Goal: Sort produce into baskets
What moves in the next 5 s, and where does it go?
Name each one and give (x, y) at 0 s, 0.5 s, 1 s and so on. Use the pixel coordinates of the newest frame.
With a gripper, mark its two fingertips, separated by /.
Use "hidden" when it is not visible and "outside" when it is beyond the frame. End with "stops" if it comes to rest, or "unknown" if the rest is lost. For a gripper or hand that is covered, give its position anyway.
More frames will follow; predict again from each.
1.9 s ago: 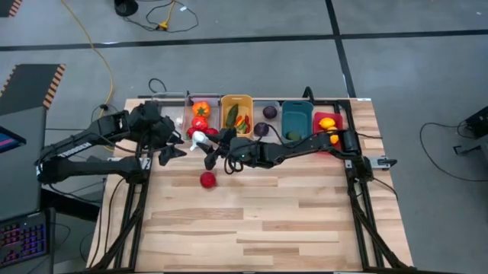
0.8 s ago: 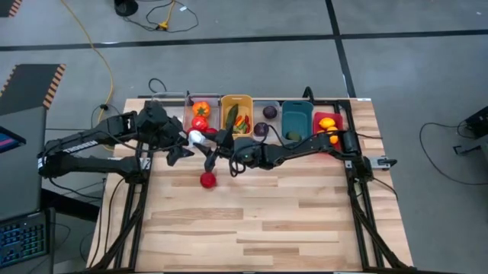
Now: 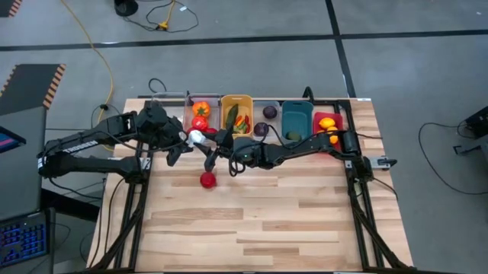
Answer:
white garlic bulb: (196, 138) (196, 138) (196, 138) (194, 130) (179, 118) hidden hidden hidden hidden hidden (161, 129)
robot's left gripper: (193, 149)/(193, 149) (192, 149)/(193, 149) (193, 149)/(193, 149) (192, 144)/(192, 144) (183, 129)/(183, 129) (163, 120)/(164, 120) (163, 119)/(169, 123) (196, 129)/(199, 134) (209, 150)/(209, 162) (212, 167)/(211, 182) (210, 175)/(209, 189)
robot's right gripper: (195, 143)/(201, 134) (195, 145)/(200, 136) (194, 146)/(201, 134) (195, 141)/(202, 129) (199, 132)/(205, 122) (198, 141)/(204, 130) (197, 155)/(201, 142) (232, 154)/(234, 144) (287, 138)/(287, 137) (300, 146)/(300, 145) (300, 151)/(300, 151)

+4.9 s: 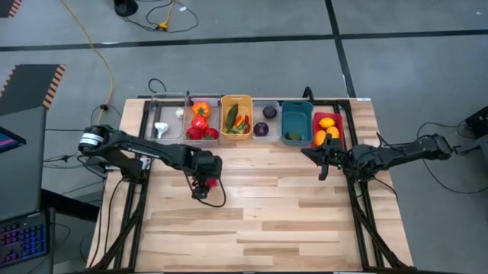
red apple: (209, 180) (170, 168) (165, 161) (168, 164) (171, 167) (174, 172) (175, 182) (174, 182) (173, 180) (173, 177) (178, 170)
robot's left gripper: (211, 175)/(209, 189) (207, 175)/(205, 189) (200, 171)/(197, 185) (184, 165)/(185, 179) (170, 164)/(175, 177) (168, 163)/(172, 177) (166, 165)/(171, 181) (169, 173)/(175, 189) (170, 170)/(177, 186) (167, 172)/(174, 186) (177, 171)/(182, 181)

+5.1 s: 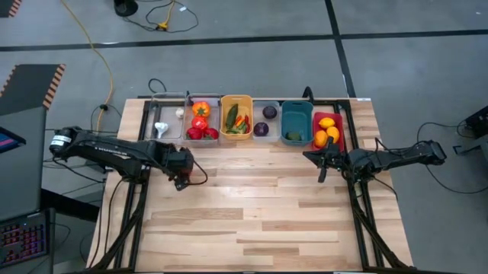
red apple: (179, 169) (200, 133) (203, 122) (206, 118) (211, 114) stops
robot's left gripper: (181, 166)/(187, 177) (204, 126)/(208, 140) (202, 112)/(210, 127) (208, 112)/(214, 126) (213, 132)/(213, 133) (213, 149)/(213, 149) (199, 151)/(199, 151) (182, 157)/(182, 157) (186, 162)/(186, 162) (191, 165)/(191, 165) (191, 165)/(191, 165)

